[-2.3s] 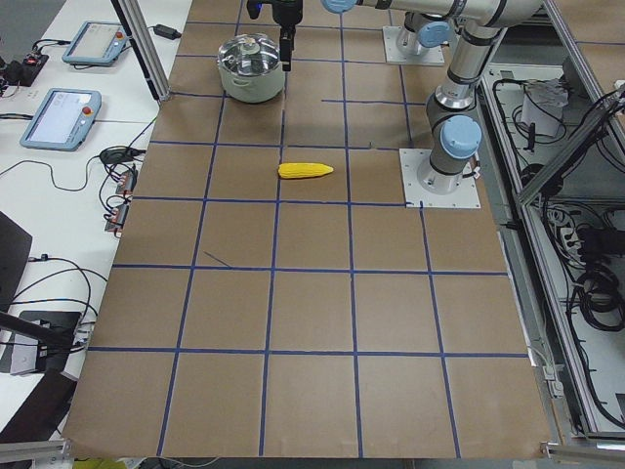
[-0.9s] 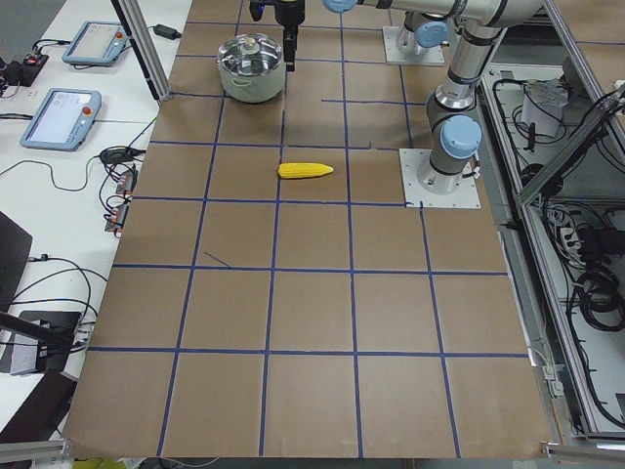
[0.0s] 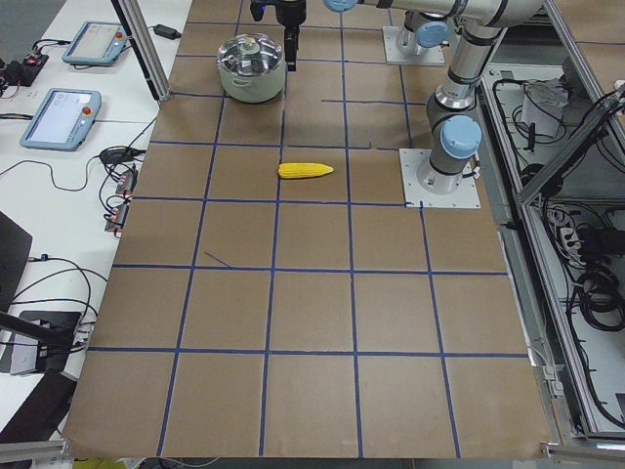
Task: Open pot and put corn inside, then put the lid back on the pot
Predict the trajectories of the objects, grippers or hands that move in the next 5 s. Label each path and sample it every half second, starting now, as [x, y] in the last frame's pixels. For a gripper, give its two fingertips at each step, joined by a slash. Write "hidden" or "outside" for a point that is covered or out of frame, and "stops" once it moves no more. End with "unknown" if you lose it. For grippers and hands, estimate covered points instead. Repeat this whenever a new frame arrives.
robot's left gripper: [292, 72]/[295, 52] [292, 72]/[294, 53] [292, 73]/[294, 53] [292, 74]/[294, 54] [293, 74]/[295, 55] [293, 75]/[296, 56] [294, 76]/[296, 56] [294, 76]/[296, 56] [296, 72]/[298, 52] [296, 100]/[297, 79] [290, 144]/[291, 123]
robot's right gripper: outside outside [271, 27]/[271, 12] [254, 46]/[255, 32] [250, 50]/[250, 36] [251, 53]/[250, 39] [252, 54]/[251, 40] [252, 53]/[251, 45] [248, 37]/[246, 30] outside outside

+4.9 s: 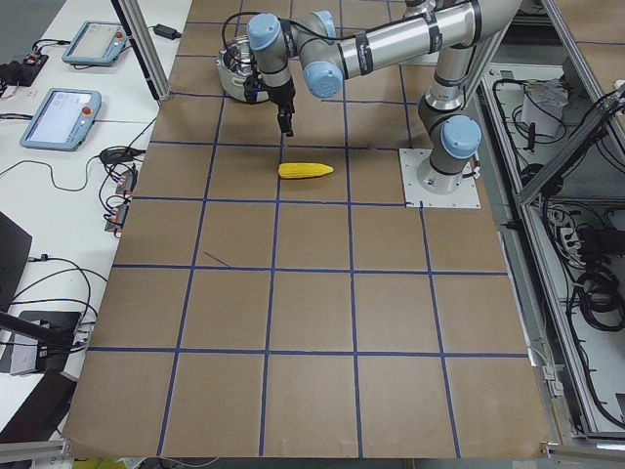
yellow corn cob: [305, 170] [305, 170] [305, 170] [303, 171] [294, 151] [278, 113] [261, 76] [255, 65] [254, 66] [252, 68] [252, 71]
robot's left gripper: [291, 137]/[292, 115] [290, 167]/[292, 146] [297, 182]/[298, 162] [298, 182]/[299, 167] [290, 170]/[290, 163] [270, 129]/[270, 123] [253, 82]/[252, 76] [249, 63]/[248, 57] [245, 63]/[244, 58] [243, 66]/[243, 50] [239, 65]/[239, 47]

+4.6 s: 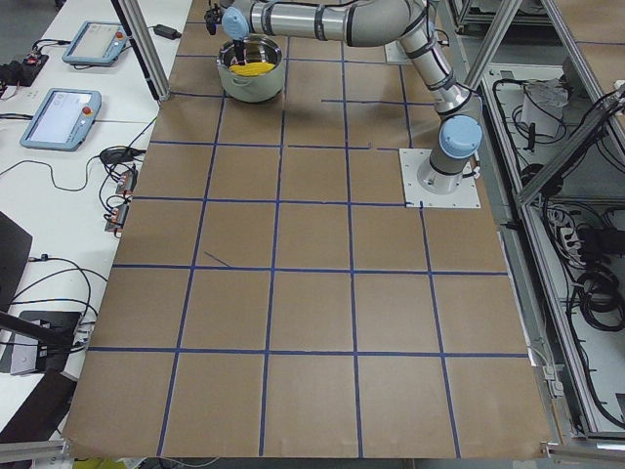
glass pot lid: hidden hidden hidden [243, 39] [246, 46] [246, 49] [245, 52] stops
robot's left gripper: [243, 66]/[242, 48] [239, 67]/[239, 48] [250, 79]/[253, 60] [272, 79]/[277, 61] [277, 73]/[282, 55] [276, 75]/[280, 55] [276, 79]/[279, 59] stops
robot's right gripper: outside outside [242, 14]/[243, 6] [247, 35]/[249, 26] [250, 44]/[251, 36] [250, 51]/[251, 43] stops

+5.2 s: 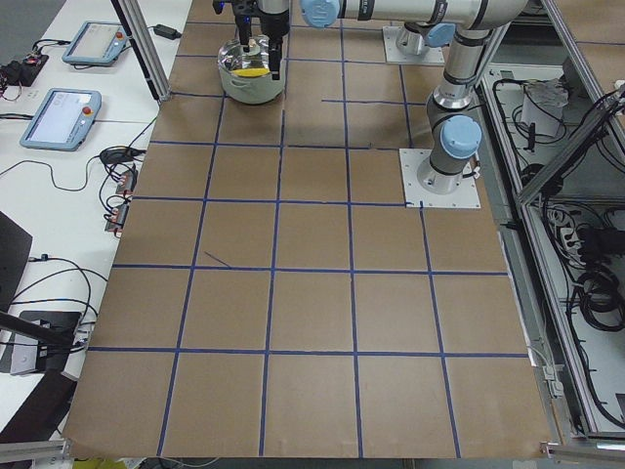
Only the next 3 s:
robot's right gripper: [250, 54]/[252, 40] [248, 30]/[253, 15] outside outside outside outside outside

